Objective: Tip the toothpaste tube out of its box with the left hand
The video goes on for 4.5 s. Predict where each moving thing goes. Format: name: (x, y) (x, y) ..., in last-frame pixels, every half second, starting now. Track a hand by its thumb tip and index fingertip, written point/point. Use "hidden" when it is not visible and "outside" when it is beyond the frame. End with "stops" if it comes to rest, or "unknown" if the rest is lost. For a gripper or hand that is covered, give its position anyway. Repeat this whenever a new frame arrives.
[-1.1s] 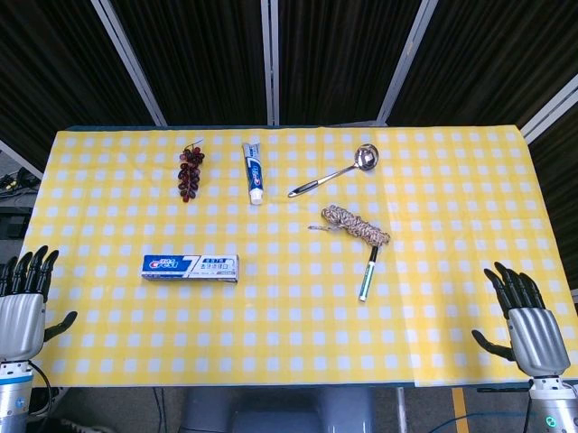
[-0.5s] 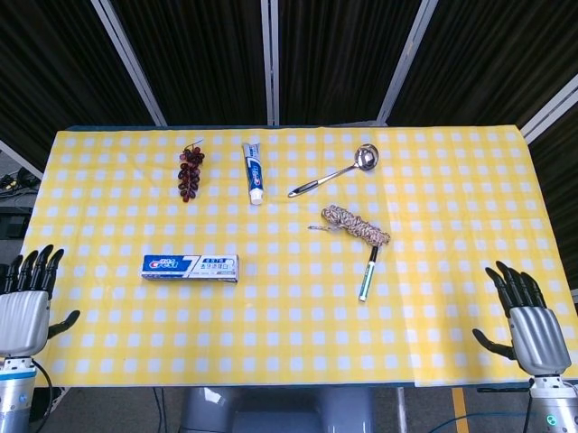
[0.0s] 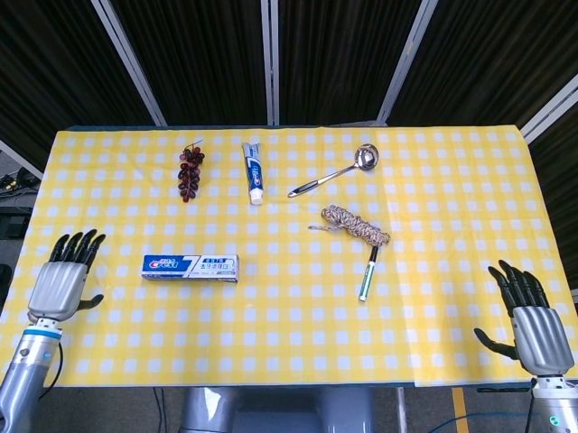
blue and white toothpaste box: (191, 268) (191, 268) (191, 268) (189, 271) (178, 252) (159, 212) (147, 180) (139, 178) (163, 213) (193, 247)
blue and white toothpaste tube: hidden hidden hidden hidden hidden hidden (194, 195) (223, 194) stops
left robot hand: (101, 296)/(104, 235) (135, 284)/(148, 231) (166, 289)/(182, 240) (179, 286)/(191, 250) (171, 266)/(182, 234) (155, 226)/(167, 194) (153, 202)/(172, 175) (143, 198)/(162, 171) (148, 233)/(163, 192) (149, 274)/(158, 210)
right robot hand: (475, 329)/(490, 267) (477, 328)/(492, 266) (480, 327)/(498, 264) (483, 326)/(502, 263) stops

